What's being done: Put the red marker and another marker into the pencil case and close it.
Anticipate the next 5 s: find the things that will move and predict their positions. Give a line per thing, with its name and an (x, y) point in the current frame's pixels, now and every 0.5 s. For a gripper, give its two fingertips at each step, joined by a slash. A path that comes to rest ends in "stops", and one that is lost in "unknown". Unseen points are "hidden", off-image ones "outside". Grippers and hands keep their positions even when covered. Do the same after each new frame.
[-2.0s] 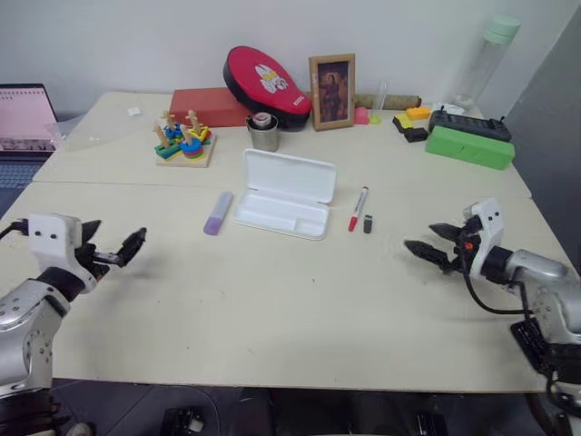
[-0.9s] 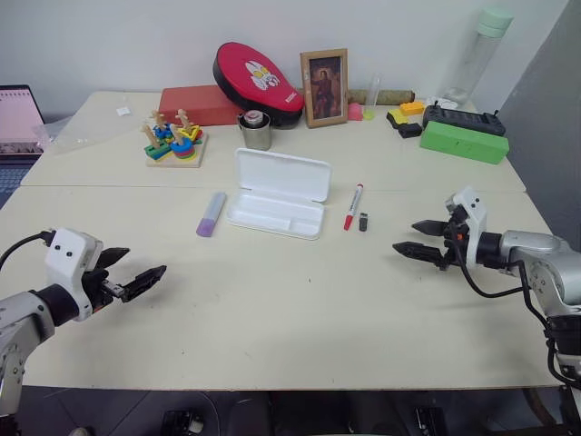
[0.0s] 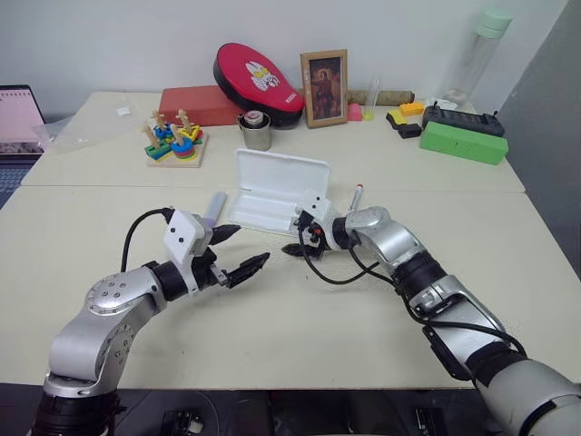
white pencil case: (281, 195) (285, 194) (269, 226) (264, 241) stops
red marker: (353, 207) (353, 207) (353, 207) (353, 207) (353, 207) (353, 207) (353, 207) (353, 207) (349, 207) (346, 203) (338, 151)
left gripper: (241, 227)/(270, 253) (239, 225)/(269, 252) (230, 234)/(260, 259) (242, 225)/(272, 251) (262, 205)/(292, 232) (280, 178)/(313, 202) (290, 163)/(325, 185) (290, 163)/(326, 187) (291, 164)/(327, 188) (283, 161)/(320, 183) (260, 159)/(298, 180)
right gripper: (293, 223)/(281, 249) (292, 230)/(288, 236) (289, 263)/(285, 269) (311, 242)/(301, 252) (353, 181)/(330, 198) (369, 180)/(341, 189) (361, 193)/(333, 194) (366, 188)/(340, 184) (358, 200)/(339, 201) (350, 198)/(340, 200) (342, 151)/(332, 154)

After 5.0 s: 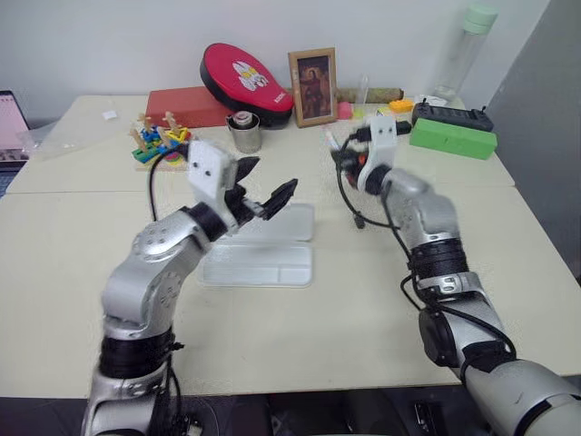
red marker: (338, 151) (259, 236) (268, 250) stops
purple marker: hidden (212, 214) (212, 214) (212, 214) (212, 214) (212, 214) (211, 214) (221, 204) (245, 198) (247, 265) (246, 268)
left gripper: (260, 159)/(298, 180) (170, 254)/(203, 282) (169, 241)/(205, 267) (170, 233)/(209, 251) (172, 233)/(214, 240) (181, 225)/(216, 232) (195, 221)/(217, 228) (206, 210)/(222, 219) (226, 198)/(239, 216) (233, 254)/(235, 274) (239, 254)/(237, 279)
right gripper: (342, 151)/(332, 154) (256, 232)/(253, 242) (260, 245)/(258, 253) (255, 204)/(245, 230) (250, 154)/(231, 200) (263, 151)/(242, 194) (264, 151)/(243, 193) (277, 164)/(260, 207) (304, 195)/(296, 238) (317, 211)/(308, 252) (319, 210)/(308, 250)

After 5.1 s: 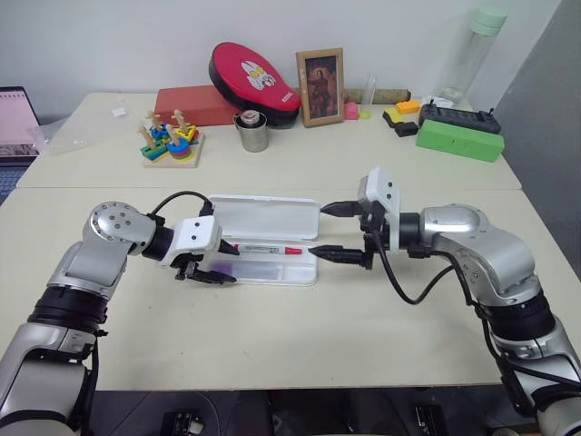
white pencil case: (264, 241) (264, 241) (264, 241) (264, 241) (264, 241) (263, 241) (260, 242) (256, 243) (256, 246) (257, 259) (256, 263)
small black eraser: hidden (362, 223) (363, 221) (357, 222) (307, 246) (297, 268) (291, 272) (288, 272) (288, 272) (288, 272) hidden
left gripper: (240, 253)/(237, 280) (276, 207)/(285, 249) (295, 162)/(321, 196) (284, 180)/(306, 219) (235, 226)/(246, 267) (234, 226)/(245, 269) (231, 215)/(245, 256) (208, 188)/(235, 224) (185, 186)/(218, 216) (190, 210)/(217, 244) (191, 217)/(217, 252)
right gripper: (320, 210)/(308, 250) (367, 200)/(347, 220) (368, 214)/(355, 224) (359, 218)/(352, 223) (307, 243)/(303, 251) (298, 261)/(294, 273) (287, 239)/(282, 267) (274, 171)/(263, 204) (285, 187)/(278, 197) (274, 239)/(272, 244) (275, 254)/(273, 259)

